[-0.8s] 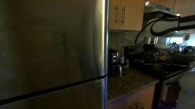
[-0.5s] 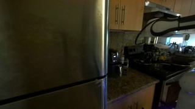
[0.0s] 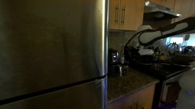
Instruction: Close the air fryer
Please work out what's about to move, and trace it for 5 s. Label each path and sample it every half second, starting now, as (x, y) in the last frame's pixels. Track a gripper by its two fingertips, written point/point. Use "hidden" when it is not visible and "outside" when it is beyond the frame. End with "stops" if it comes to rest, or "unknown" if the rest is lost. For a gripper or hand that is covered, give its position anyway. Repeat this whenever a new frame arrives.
robot gripper: (130, 66)/(135, 66) (123, 67)/(126, 67) (120, 68)/(122, 68) (117, 69)/(119, 69) (116, 70)/(117, 69) (114, 70)/(115, 70) (112, 70)/(114, 70) (112, 69)/(114, 69) (111, 69)/(112, 70) (110, 71)/(111, 71) (114, 76)/(115, 77)

